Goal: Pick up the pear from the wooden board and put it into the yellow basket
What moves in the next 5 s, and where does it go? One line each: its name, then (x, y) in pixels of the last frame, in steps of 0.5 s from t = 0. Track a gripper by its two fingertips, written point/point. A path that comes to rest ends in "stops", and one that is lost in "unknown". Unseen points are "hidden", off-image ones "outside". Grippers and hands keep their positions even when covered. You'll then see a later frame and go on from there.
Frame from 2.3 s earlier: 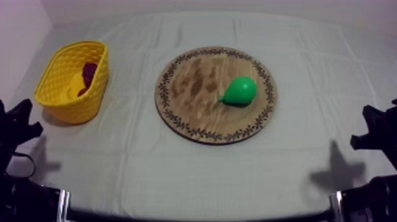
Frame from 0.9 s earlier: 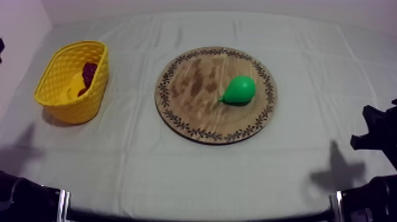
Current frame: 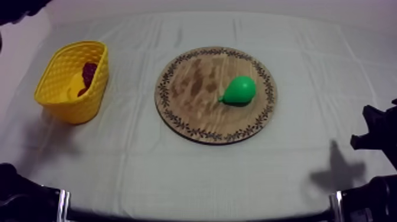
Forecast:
green pear: (239, 91) (239, 91) (239, 91) (239, 91) (239, 91) (239, 91) (239, 91) (239, 91) (239, 91) (234, 81) (198, 60)
robot's left gripper: outside outside outside (230, 41)/(230, 41) (224, 47)/(241, 66) (211, 49)/(239, 83) (219, 72)/(243, 104) (230, 73)/(252, 102) (233, 78)/(251, 101) (230, 72)/(246, 91) (194, 41)/(215, 57)

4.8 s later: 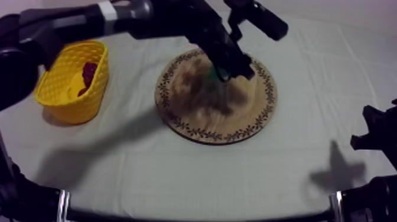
green pear: (226, 68) (158, 49) (89, 31) (61, 45) (58, 66) (73, 86) stops
robot's left gripper: (217, 53)/(237, 71) (142, 37)/(164, 52) (81, 17)/(104, 27) (58, 39)/(80, 44) (55, 61)/(77, 66) (51, 60)/(80, 68) (46, 52)/(79, 58) (39, 43)/(54, 43) (23, 56)/(24, 55) (26, 93)/(26, 93) (33, 103)/(33, 103)

